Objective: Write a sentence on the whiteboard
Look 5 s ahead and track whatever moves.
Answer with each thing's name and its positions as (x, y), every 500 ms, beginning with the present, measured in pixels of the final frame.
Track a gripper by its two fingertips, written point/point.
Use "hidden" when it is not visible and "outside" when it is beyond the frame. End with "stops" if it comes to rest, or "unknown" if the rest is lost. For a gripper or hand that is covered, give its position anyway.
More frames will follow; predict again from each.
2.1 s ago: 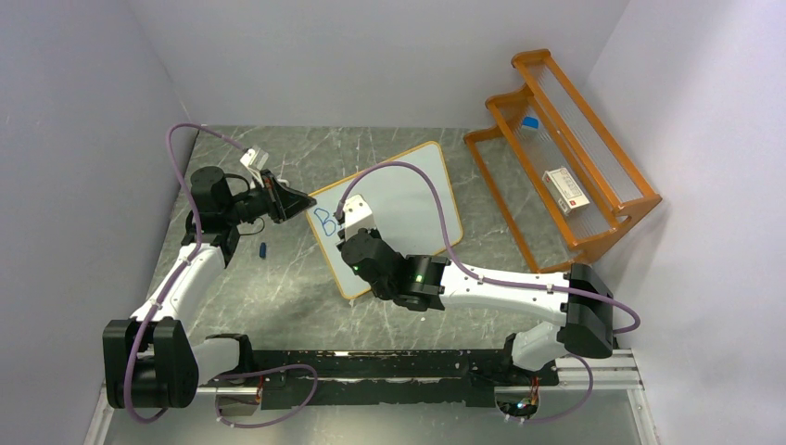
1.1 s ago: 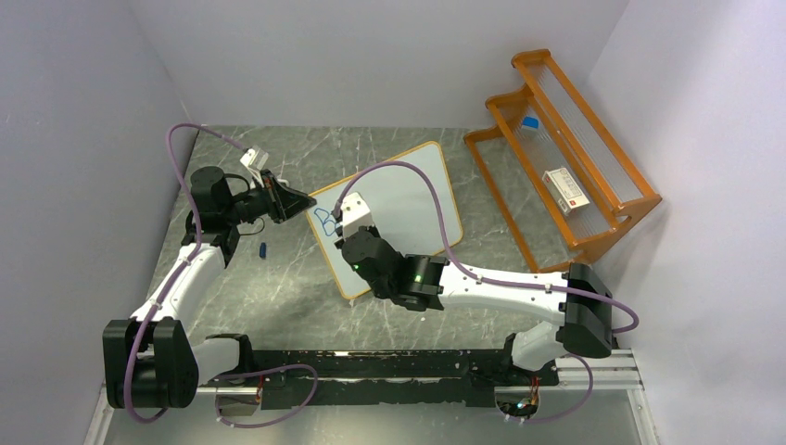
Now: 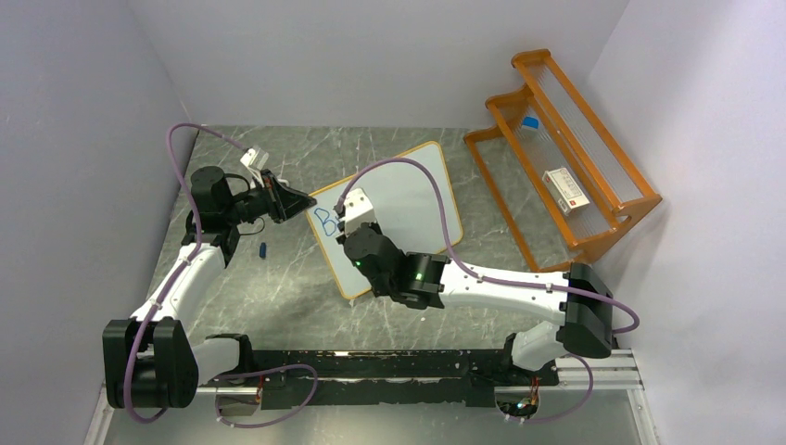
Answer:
white marker pen: (343, 230) (350, 226) (350, 224) (350, 224) (355, 226) (354, 226) (352, 227) (353, 229) (354, 230) stops

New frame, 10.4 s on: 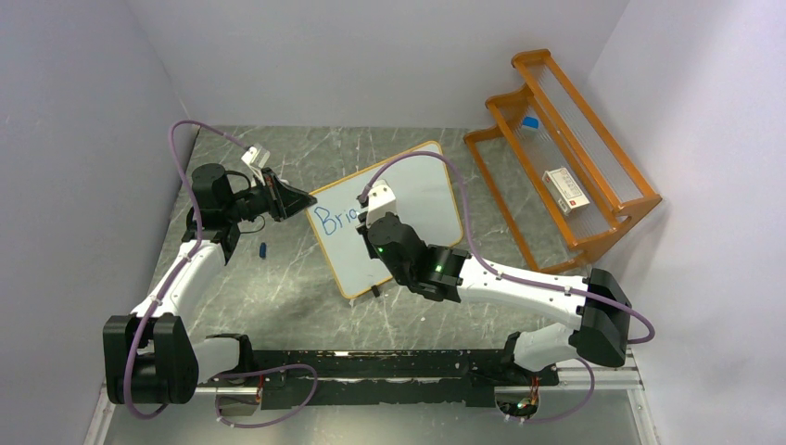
robot's right gripper: (365, 223)/(369, 221) (366, 225)/(370, 223) (368, 229)/(372, 228) (370, 235)/(373, 233) (367, 241)/(370, 239) (362, 237)/(366, 235) (372, 219)/(375, 218) (365, 210)/(368, 209) stops

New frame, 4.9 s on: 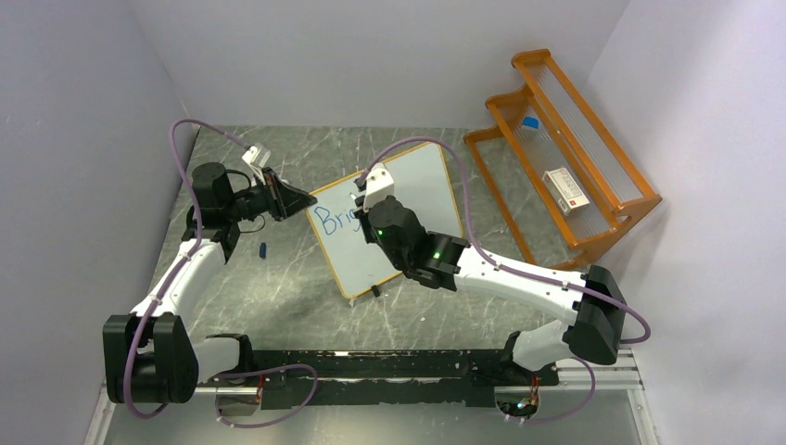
white marker pen: (361, 210) (362, 211) (367, 218) (369, 218) (370, 219) (371, 220) (370, 219) (370, 218) (373, 220) (374, 221) (380, 220)
robot's right gripper: (361, 208)/(365, 206) (363, 211)/(366, 209) (368, 220)/(371, 218) (370, 226)/(373, 225) (371, 224)/(375, 223) (369, 221)/(372, 220) (368, 219)/(372, 218) (370, 217)/(374, 216) (373, 221)/(377, 220) (376, 225)/(379, 223) (380, 219)/(384, 218)

